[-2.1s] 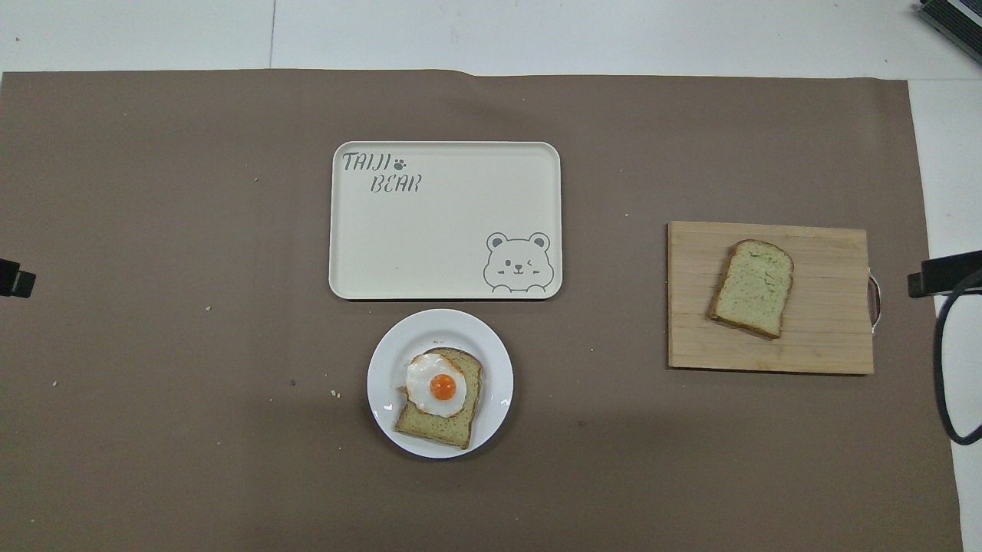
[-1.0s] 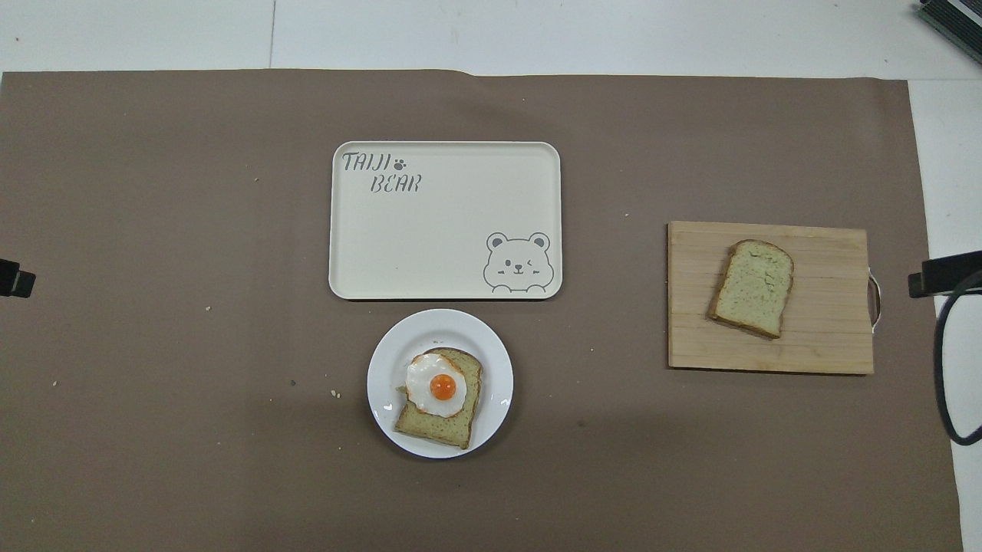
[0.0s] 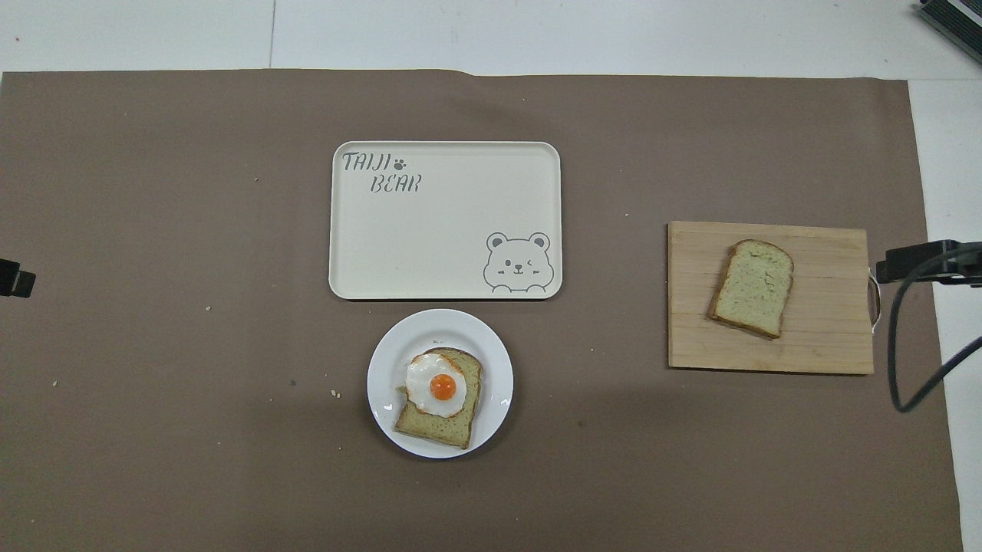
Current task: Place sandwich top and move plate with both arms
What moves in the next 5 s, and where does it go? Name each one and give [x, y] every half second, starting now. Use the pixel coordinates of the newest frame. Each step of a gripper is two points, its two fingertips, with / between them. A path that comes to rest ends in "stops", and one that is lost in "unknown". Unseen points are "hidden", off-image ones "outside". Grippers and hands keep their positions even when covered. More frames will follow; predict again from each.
plain bread slice: [752, 288] [752, 288] [752, 288] [752, 288] [752, 288] [752, 288] [750, 286] [745, 283] [734, 284] [655, 309] [535, 343]
robot's right gripper: [971, 276]/[883, 272] [926, 271]/[848, 267] [879, 259]/[811, 254] [841, 263]/[783, 252] [817, 277]/[767, 269] [801, 284]/[760, 276] [783, 280]/[768, 277] [778, 272]/[773, 271] [773, 269]/[767, 269] [690, 288]/[684, 289] [571, 325]/[564, 325]

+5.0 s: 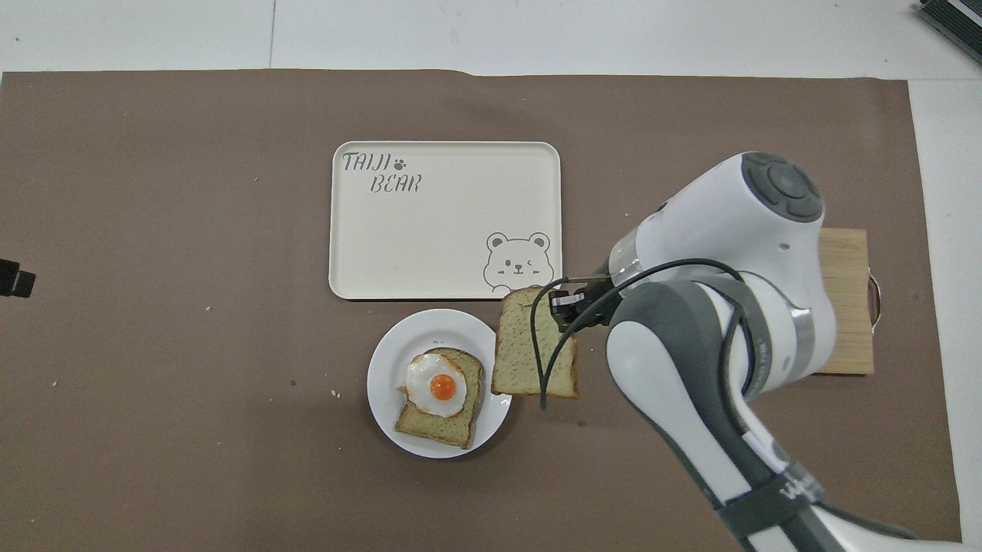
plain bread slice: [535, 343] [469, 362] [443, 375] stops
robot's left gripper: [24, 285]/outside [24, 285]/outside [24, 285]/outside [24, 285]/outside [24, 285]/outside [31, 285]/outside [34, 287]/outside [108, 307]/[31, 292] [255, 310]/[202, 303] [331, 338]/[297, 335] [351, 375]/[328, 367]
robot's right gripper: [571, 325]/[564, 325] [499, 348]/[492, 348] [470, 358]/[463, 359] [474, 355]/[460, 357] [566, 278]/[510, 287] [662, 238]/[598, 248] [815, 239]/[737, 242] [915, 266]/[827, 262] [958, 283]/[864, 276] stops

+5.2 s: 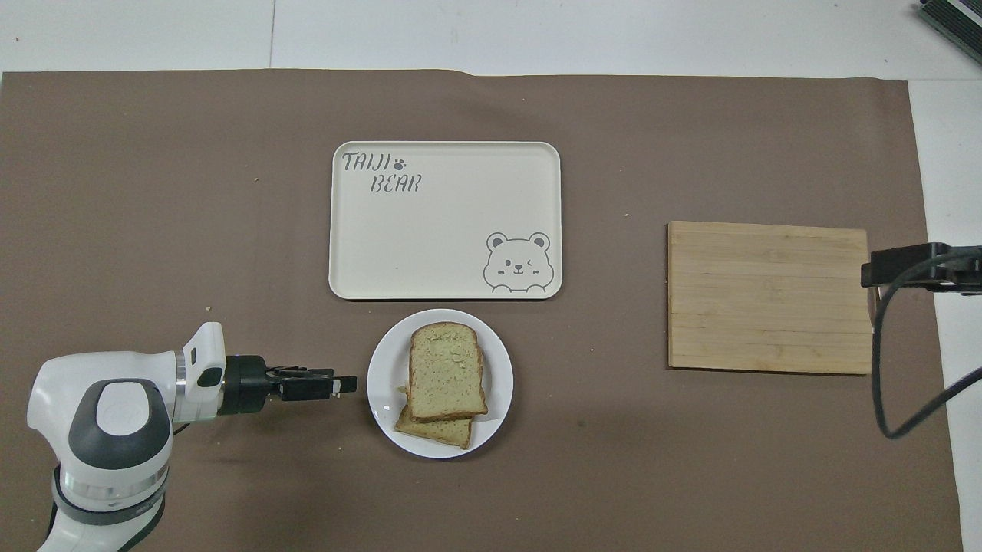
plain bread slice: [447, 371] [447, 371] [448, 374] [449, 377] [438, 356] [418, 307] [406, 243] [412, 201] [430, 191] [447, 197] [451, 201]
round white plate: [440, 383] [440, 383] [441, 384] [440, 384] [429, 364] [411, 317] [399, 253] [403, 213] [420, 202] [437, 208] [442, 212]
bread slice with fried egg: [440, 397] [440, 397] [441, 398] [441, 399] [431, 379] [414, 332] [404, 269] [408, 227] [425, 216] [441, 222] [445, 225]
robot's left gripper: [355, 381]/[333, 374] [388, 385]/[371, 381] [395, 393]/[383, 391] [389, 393]/[388, 393] [385, 389]/[384, 388] [357, 335]/[356, 336] [347, 276]/[346, 276] [355, 231]/[355, 232] [366, 218]/[365, 218] [400, 228]/[398, 229] [395, 223]/[382, 232]

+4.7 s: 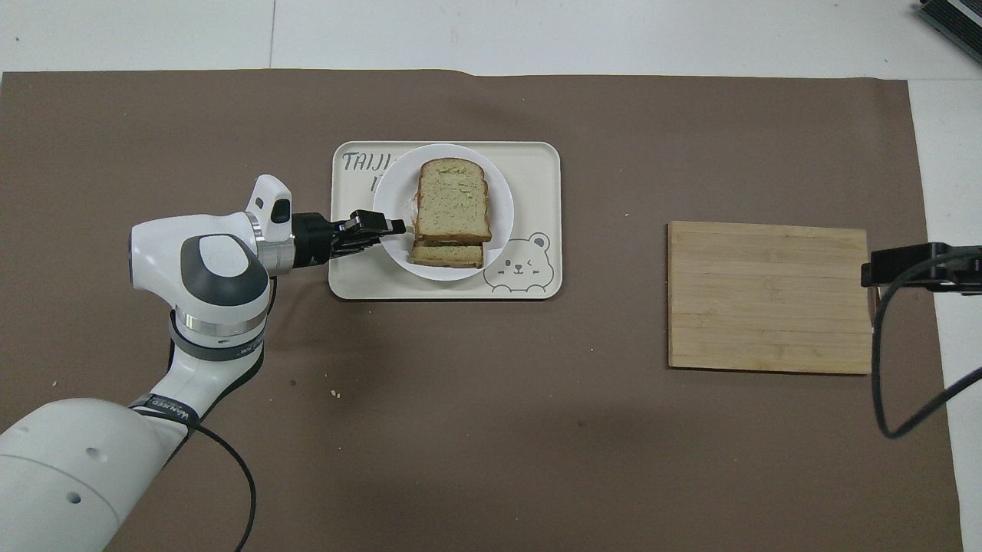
robot's left gripper: [403, 225]/[395, 232] [378, 220]/[360, 227] [265, 225]/[230, 221] [88, 214]/[19, 188] [1, 225]/outside [0, 224]/outside outside [2, 266]/outside outside outside [6, 292]/outside

